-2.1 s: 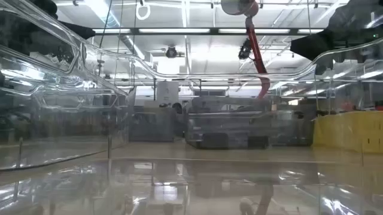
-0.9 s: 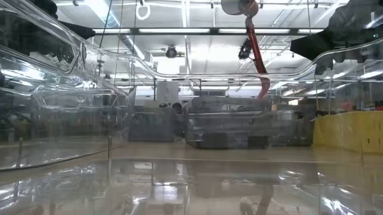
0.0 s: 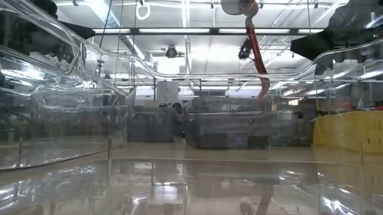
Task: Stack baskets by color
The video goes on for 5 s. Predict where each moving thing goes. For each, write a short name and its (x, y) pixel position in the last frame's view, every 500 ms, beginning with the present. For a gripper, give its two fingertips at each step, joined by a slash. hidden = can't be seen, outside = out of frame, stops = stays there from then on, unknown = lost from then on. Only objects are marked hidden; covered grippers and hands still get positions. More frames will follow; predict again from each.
robot's right gripper: (290, 44)/(288, 48) (290, 44)/(288, 48) (289, 47)/(288, 47) (292, 22)/(292, 26) (294, 17)/(291, 23) (281, 34)/(280, 39) (280, 40)/(278, 45) (274, 45)/(274, 49) (278, 28)/(278, 32) (290, 46)/(288, 53) (316, 69)/(314, 76)

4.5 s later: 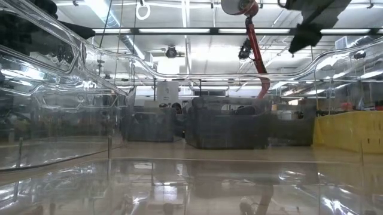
robot's right gripper: (290, 46)/(288, 53) (316, 69)/(314, 76) outside/(378, 66) outside outside outside outside outside outside outside outside

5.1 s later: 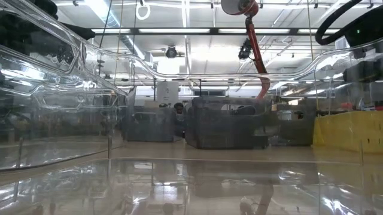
yellow plastic basket: (355, 131) (355, 131) (355, 131) (355, 131) (355, 131) (355, 131) (355, 131) (355, 131) (355, 131) (355, 131) (347, 124)
yellow plastic basket: hidden (380, 61) (368, 71) (360, 95) (363, 117) (366, 127) stops
robot's right gripper: outside outside (353, 69)/(353, 70) (327, 82)/(327, 82) (333, 96)/(331, 97) (340, 107)/(336, 109) (327, 107)/(324, 108) (340, 115)/(334, 116) (337, 119)/(330, 120) (344, 133)/(339, 133) (347, 125)/(347, 125)

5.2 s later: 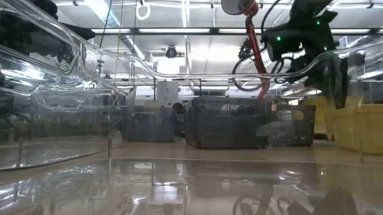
yellow plastic basket: (341, 118) (345, 103) (361, 97) (365, 100) (361, 103) (363, 112) (363, 116) (363, 120) stops
robot's right gripper: (339, 113)/(339, 113) (349, 88)/(349, 88) outside outside outside outside outside (357, 81)/(351, 82) (298, 91)/(294, 91) (281, 102)/(274, 103) (282, 124)/(275, 124)

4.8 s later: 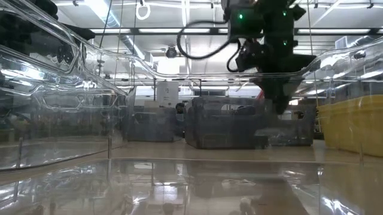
gray translucent basket: (285, 125) (285, 125) (283, 120) (268, 96) (253, 73) (245, 80) (237, 95) (230, 110) stops
robot's right gripper: (277, 113)/(270, 113) (289, 134)/(282, 133) (290, 133)/(289, 133) (281, 93)/(281, 93) (259, 68)/(259, 68) (242, 88)/(242, 88) (237, 89)/(237, 89) (256, 88)/(250, 92) (245, 68)/(239, 76) (187, 48)/(187, 54) (165, 70)/(166, 70)

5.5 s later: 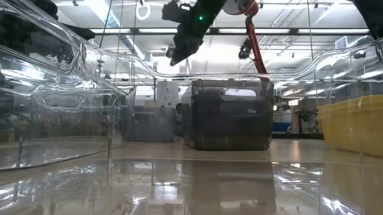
gray translucent basket: (150, 124) (150, 124) (150, 124) (150, 124) (150, 124) (150, 124) (150, 124) (150, 124) (150, 124) (150, 124) (154, 116)
robot's left gripper: (92, 33)/(91, 32) (94, 30)/(93, 30) (101, 34)/(100, 33) (111, 28)/(111, 27) (130, 44)/(131, 36) (150, 66)/(153, 60) (159, 86)/(163, 81) (158, 100)/(158, 99) (152, 114)/(152, 114) (150, 121)/(149, 122) (156, 111)/(156, 111)
robot's right gripper: (171, 63)/(173, 60) (184, 49)/(185, 50) (219, 32)/(220, 34) (253, 10)/(252, 13) (278, 3)/(276, 8) (289, 12)/(285, 16) (303, 3)/(298, 8) (290, 27)/(290, 27) (296, 40)/(296, 40) stops

